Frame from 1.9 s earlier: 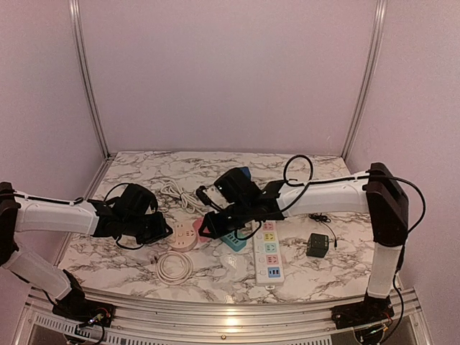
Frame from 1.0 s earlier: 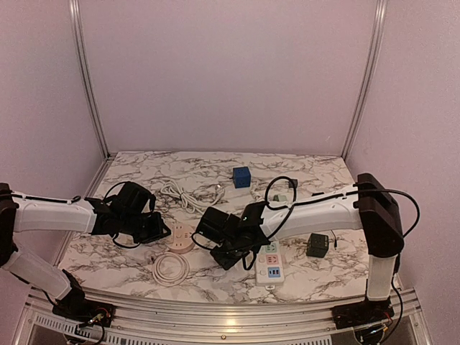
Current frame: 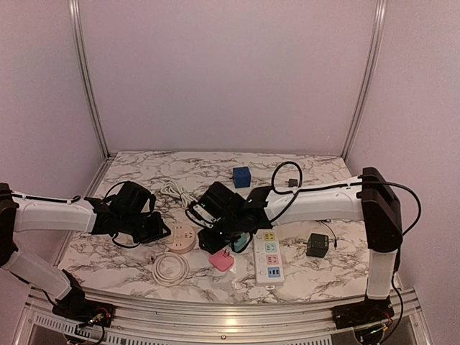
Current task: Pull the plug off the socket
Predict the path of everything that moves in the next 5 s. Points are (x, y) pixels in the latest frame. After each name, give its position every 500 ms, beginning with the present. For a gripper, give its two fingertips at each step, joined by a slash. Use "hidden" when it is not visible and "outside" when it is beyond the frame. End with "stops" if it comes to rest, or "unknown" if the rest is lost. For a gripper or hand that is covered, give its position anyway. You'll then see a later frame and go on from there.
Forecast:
robot's right gripper: (201, 247)/(210, 241) (184, 227)/(185, 227) (183, 234)/(184, 234) (185, 237)/(185, 237) (184, 235)/(184, 235) (183, 234)/(183, 234) (183, 233)/(183, 233) (185, 231)/(185, 231) (189, 235)/(195, 232) (181, 242)/(188, 236) (182, 242)/(189, 235)

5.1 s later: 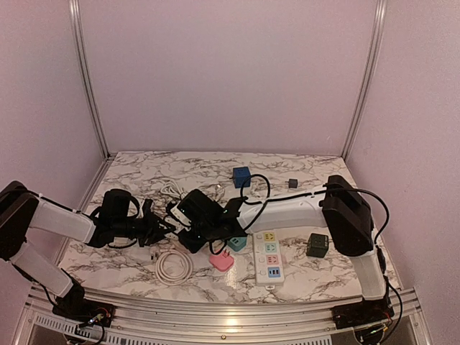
white plug adapter: (172, 229) (172, 223) (157, 209) hidden hidden hidden hidden (135, 216) stops
robot's left gripper: (174, 231)/(175, 228) (175, 223)/(177, 221) (158, 212)/(161, 210) (130, 205)/(134, 204) (127, 206)/(131, 206) (129, 212)/(134, 213) (129, 213)/(140, 215) (129, 207)/(151, 209) (133, 189)/(159, 187) (109, 178)/(132, 171) (95, 191)/(118, 185)
robot's right gripper: (182, 242)/(189, 236) (182, 241)/(189, 235) (190, 223)/(201, 216) (217, 189)/(232, 184) (239, 186)/(256, 183) (241, 186)/(259, 183) (242, 187)/(259, 184) (245, 188)/(266, 185) (257, 181)/(286, 180) (323, 166)/(348, 174) (351, 181)/(374, 190)

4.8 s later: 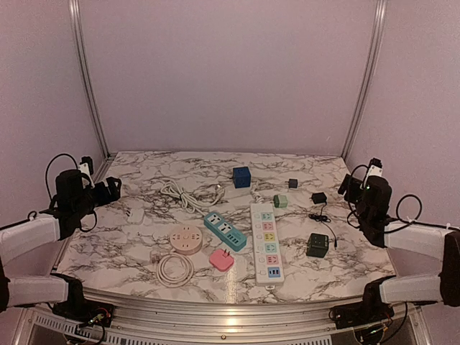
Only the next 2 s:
robot's left gripper: (98, 187)/(120, 181) (87, 190)/(111, 184) (87, 192)/(110, 188) stops
robot's right gripper: (346, 176)/(370, 185) (345, 189)/(368, 195) (337, 192)/(361, 194) stops

